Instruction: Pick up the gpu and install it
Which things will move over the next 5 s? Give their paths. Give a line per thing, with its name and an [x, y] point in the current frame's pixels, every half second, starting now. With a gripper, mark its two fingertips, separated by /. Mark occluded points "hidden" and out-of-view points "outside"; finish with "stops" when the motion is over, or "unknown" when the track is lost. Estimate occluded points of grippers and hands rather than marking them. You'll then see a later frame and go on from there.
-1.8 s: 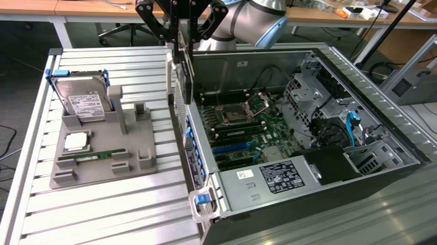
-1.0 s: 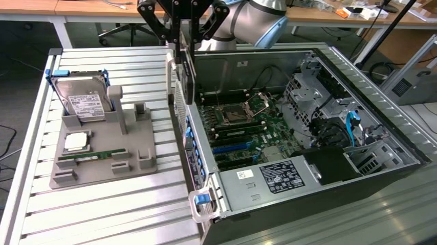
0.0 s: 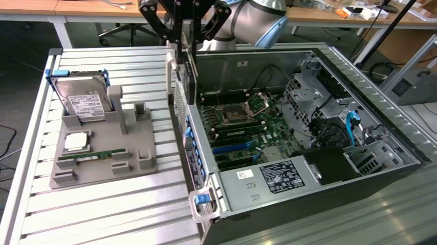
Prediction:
graphics card: [187, 71] [188, 71] [189, 72] [190, 72] [191, 72] [191, 72] [192, 73] [193, 73] stops
gripper: [191, 60]/[180, 60] [191, 60]/[181, 60] [192, 60]/[182, 60] [193, 60]/[183, 61] [194, 60]/[184, 61] [195, 61]/[184, 61] [196, 61]/[185, 61] [196, 61]/[186, 61] stops

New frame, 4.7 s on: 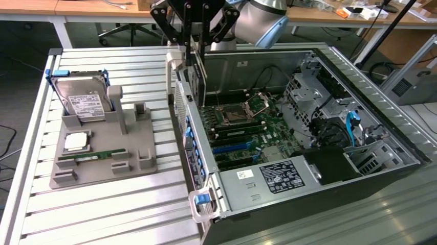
graphics card: [196, 74] [197, 75] [198, 75] [199, 76] [199, 76] [200, 77] [200, 78] stops

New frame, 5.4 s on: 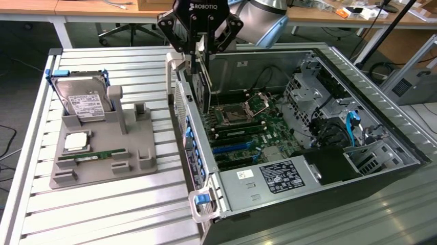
graphics card: [201, 82] [203, 83] [204, 84] [206, 84] [207, 85] [208, 86] [209, 86] stops
gripper: [203, 69]/[193, 69] [204, 70]/[194, 71] [206, 71]/[196, 72] [207, 72]/[198, 72] [208, 72]/[199, 73] [209, 73]/[200, 73] [210, 74]/[201, 74] stops

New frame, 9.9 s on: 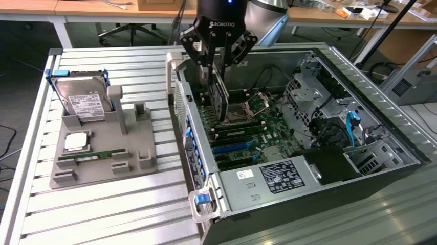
graphics card: [218, 92] [219, 92] [219, 93] [220, 93] [220, 93] [221, 94] [223, 94] [227, 95] [235, 97] stops
gripper: [219, 80]/[210, 80] [219, 80]/[210, 80] [220, 80]/[211, 81] [220, 80]/[211, 81] [221, 81]/[212, 81] [221, 81]/[212, 82] [222, 81]/[214, 82] [226, 82]/[217, 82] [235, 83]/[227, 84] stops

